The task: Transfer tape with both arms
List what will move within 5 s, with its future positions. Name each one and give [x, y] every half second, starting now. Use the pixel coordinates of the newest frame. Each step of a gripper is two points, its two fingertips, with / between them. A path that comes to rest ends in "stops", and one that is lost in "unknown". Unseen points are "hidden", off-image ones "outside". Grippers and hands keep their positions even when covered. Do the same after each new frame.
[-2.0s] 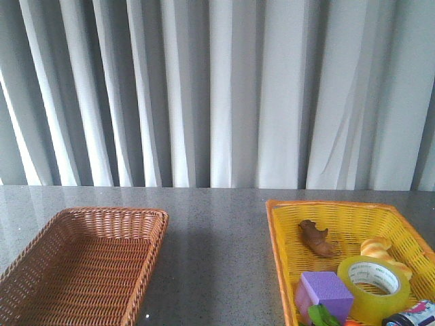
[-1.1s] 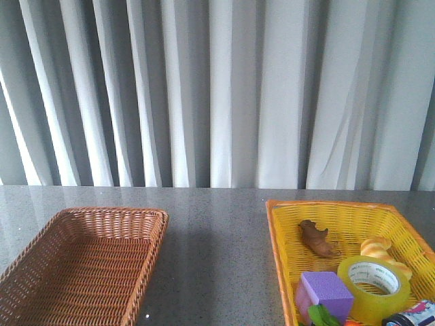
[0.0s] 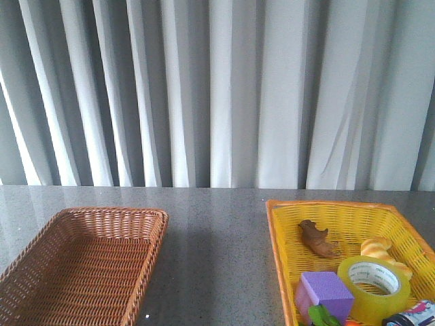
yellow tape roll: [374, 289] [374, 289] [374, 289] [374, 289] [374, 289] [374, 289] [374, 289] [372, 285] [370, 274] [325, 194] [242, 247]
robot's left gripper: outside outside outside outside outside outside/[23, 211] outside/[28, 219] stops
robot's right gripper: outside outside outside [416, 200]/outside [415, 216]/outside [400, 266]/outside [383, 275]/[421, 278] [388, 286]/[406, 287] [394, 279]/[405, 280] [330, 174]/[340, 173] [242, 235]/[251, 231]

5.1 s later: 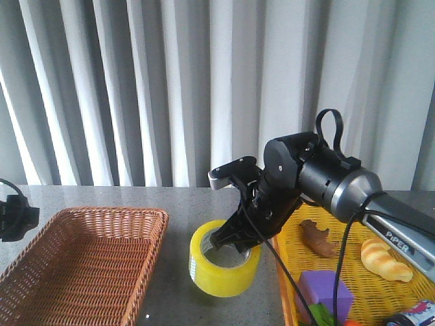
yellow tape roll: [225, 258] [218, 277] [218, 289] [217, 292] [217, 292] [217, 292] [217, 292] [217, 292] [217, 293] [217, 293] [224, 251]
robot's left gripper: outside/[28, 221] outside/[28, 222] outside/[28, 222] outside/[32, 221] outside/[33, 217] [42, 205]/[79, 208] [111, 121]/[144, 122] [185, 236]/[211, 247] [185, 275]/[211, 285] [195, 282]/[205, 284] [200, 245]/[209, 247]
robot's right gripper: [240, 244]/[249, 240] [229, 270]/[237, 264] [221, 271]/[238, 260] [262, 177]/[289, 168] [421, 100]/[426, 99] outside outside stops

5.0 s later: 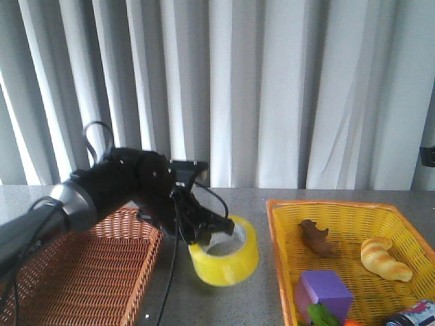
yellow tape roll: [224, 251] [144, 162] [107, 193] [98, 236] [90, 278] stops
robot's left gripper: [200, 242]/[210, 243] [115, 150]/[126, 151] [51, 207]/[62, 207] [63, 269]/[74, 269] [51, 269]/[85, 270] [77, 189]/[104, 185] [46, 118]/[48, 118] [47, 118]/[47, 118] [18, 106]/[18, 106] outside outside

